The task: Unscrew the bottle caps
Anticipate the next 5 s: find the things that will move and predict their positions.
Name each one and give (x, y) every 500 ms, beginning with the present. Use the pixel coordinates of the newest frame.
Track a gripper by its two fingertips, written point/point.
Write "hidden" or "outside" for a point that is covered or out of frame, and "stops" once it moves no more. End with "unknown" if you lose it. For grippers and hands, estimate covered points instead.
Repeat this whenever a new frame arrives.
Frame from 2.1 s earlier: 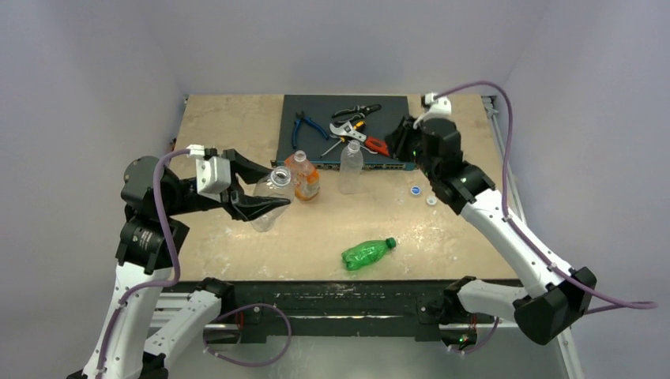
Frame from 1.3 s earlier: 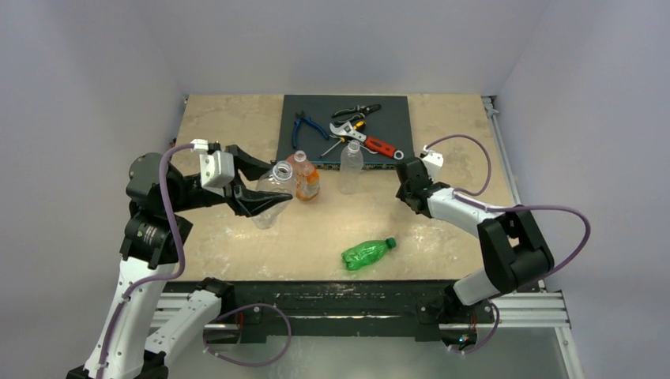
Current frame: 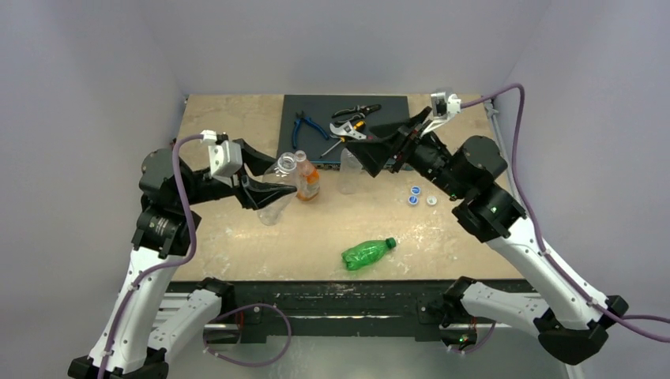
clear plastic bottle: (276, 189) (277, 191) (298, 185) (353, 189) (379, 184) (382, 174) stops
robot's left gripper: (293, 168)/(296, 186) (294, 168)/(297, 185) (291, 159)/(299, 195) (275, 158)/(294, 191) (271, 157)/(291, 191) (269, 157)/(290, 192) (271, 156)/(291, 190) (271, 155)/(290, 190) (270, 153)/(290, 189) (271, 154)/(290, 190) (275, 163)/(291, 201)
robot's right gripper: (346, 142)/(368, 127) (278, 176)/(291, 148) (278, 163)/(284, 153) (351, 162)/(363, 157) (376, 156)/(389, 155) (382, 147)/(394, 148) (378, 149)/(398, 151) (377, 150)/(400, 153) (378, 146)/(408, 151) (371, 205)/(400, 214) (372, 239)/(398, 252)

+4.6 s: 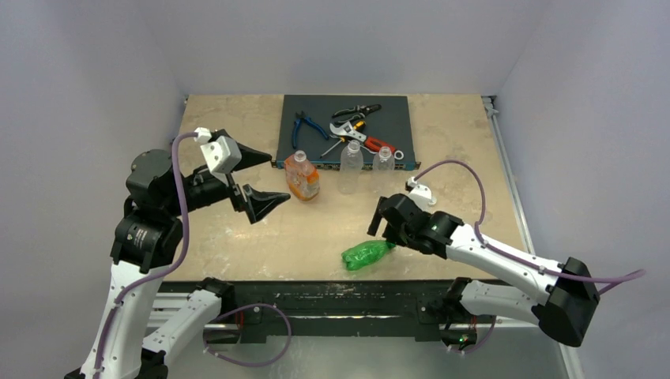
green plastic bottle: (367, 253) (364, 251) (361, 252) (357, 252) (353, 250) (353, 250) (334, 214) (308, 181) (291, 176) (279, 173) (273, 169)
robot's left gripper: (272, 156)/(290, 193) (275, 165)/(291, 202) (277, 169)/(291, 206) (286, 197)/(296, 226) (284, 202)/(296, 230) (283, 201)/(295, 229) (285, 196)/(297, 224) (290, 186)/(301, 209) (290, 183)/(300, 209) (293, 187)/(298, 201) (285, 173)/(293, 194)
robot's right gripper: (371, 226)/(400, 236) (369, 236)/(394, 250) (367, 236)/(388, 247) (369, 234)/(378, 238) (358, 228)/(365, 231) (349, 226)/(363, 229) (338, 193)/(347, 195) (306, 143)/(318, 143) (292, 142)/(305, 141) (279, 145)/(292, 144) (243, 140)/(285, 122)

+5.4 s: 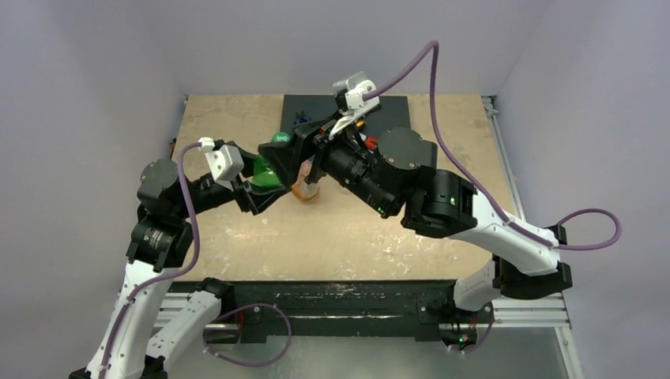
green plastic bottle: (269, 166) (267, 159) (269, 158) (275, 160) (274, 156) (274, 152) (274, 149) (278, 154) (282, 178) (276, 180) (267, 154)
robot's left gripper: (282, 164)/(291, 185) (279, 156)/(290, 177) (278, 157)/(289, 177) (293, 169)/(297, 191) (295, 175)/(296, 199) (285, 153)/(294, 174) (281, 149)/(293, 168) (287, 153)/(297, 172) (297, 182)/(293, 207) (296, 191)/(291, 217) (267, 140)/(282, 161)
robot's right gripper: (260, 145)/(291, 126) (264, 133)/(285, 122) (258, 131)/(270, 125) (271, 145)/(278, 133) (270, 157)/(275, 135) (274, 121)/(303, 99) (269, 113)/(278, 107) (269, 116)/(278, 110) (268, 162)/(268, 147) (270, 182)/(264, 151) (258, 109)/(284, 87)

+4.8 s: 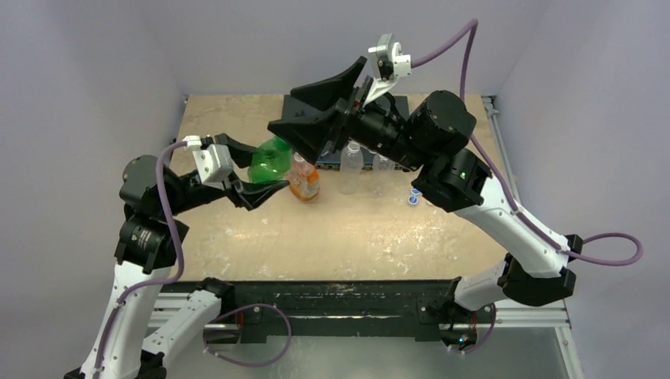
green plastic bottle: (271, 160) (260, 144) (258, 140) (258, 140) (259, 144) (259, 146) (261, 143) (261, 147) stops
robot's left gripper: (280, 154)/(290, 178) (261, 136)/(278, 156) (260, 135)/(277, 154) (260, 137)/(277, 156) (266, 138)/(284, 162) (270, 139)/(281, 153) (269, 138)/(280, 152) (271, 141)/(281, 155) stops
robot's right gripper: (269, 123)/(290, 92) (254, 112)/(276, 99) (257, 111)/(281, 100) (263, 109)/(268, 107) (260, 118)/(270, 113) (256, 120)/(272, 112) (255, 105)/(268, 99) (247, 105)/(260, 99) (251, 103)/(266, 97) (249, 109)/(263, 103) (250, 109)/(262, 104)

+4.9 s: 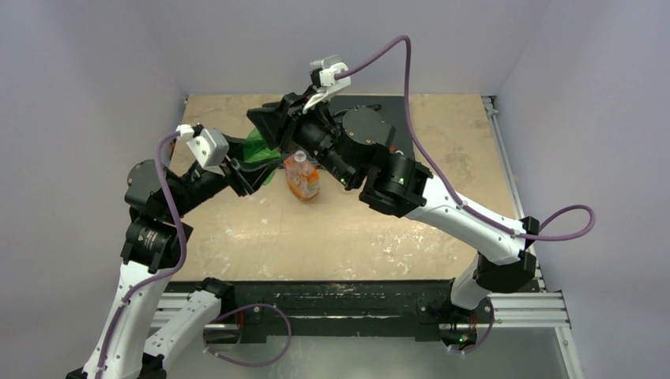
green plastic bottle: (261, 150) (268, 159) (274, 171) (270, 185) (263, 169) (254, 144) (251, 134) (252, 135) (251, 135) (259, 142) (276, 161)
robot's left gripper: (272, 143)/(282, 157) (281, 151)/(289, 167) (293, 164)/(293, 183) (288, 186)/(282, 207) (279, 146)/(286, 164) (261, 130)/(274, 144) (260, 129)/(273, 143) (261, 129)/(273, 143) (260, 130)/(273, 144) (267, 134)/(278, 148) (292, 154)/(295, 171)
robot's right gripper: (250, 109)/(262, 104) (258, 118)/(267, 110) (266, 141)/(267, 127) (279, 175)/(267, 158) (295, 111)/(303, 72) (233, 103)/(258, 88) (243, 95)/(271, 83) (238, 92)/(265, 81) (241, 92)/(254, 87) (247, 96)/(259, 90) (273, 119)/(278, 107)

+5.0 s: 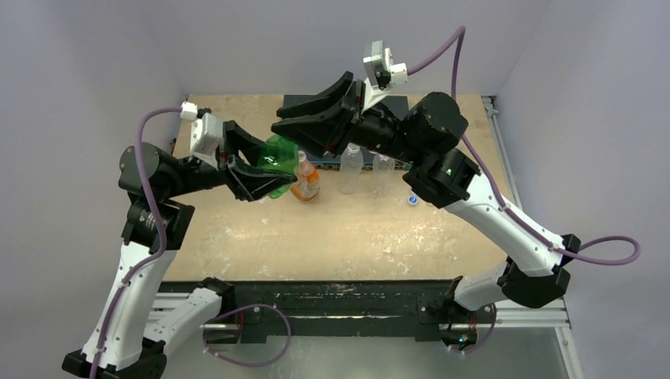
green plastic bottle: (277, 162) (277, 169) (272, 164) (263, 145) (260, 141) (260, 141) (257, 146) (256, 150) (259, 153) (267, 174) (264, 188)
robot's left gripper: (293, 156)/(295, 173) (295, 178)/(290, 197) (290, 160)/(290, 179) (272, 133)/(282, 149) (269, 130)/(279, 146) (269, 131)/(280, 146) (266, 120)/(287, 151) (270, 123)/(284, 143) (275, 126)/(287, 147) (291, 154)/(288, 181) (291, 172)/(283, 201)
robot's right gripper: (275, 122)/(279, 110) (293, 157)/(288, 141) (307, 135)/(310, 88) (251, 105)/(273, 86) (251, 103)/(271, 88) (256, 98)/(264, 92) (255, 99)/(264, 93) (246, 111)/(255, 104) (250, 113)/(259, 106) (263, 152)/(262, 138) (275, 178)/(260, 161)

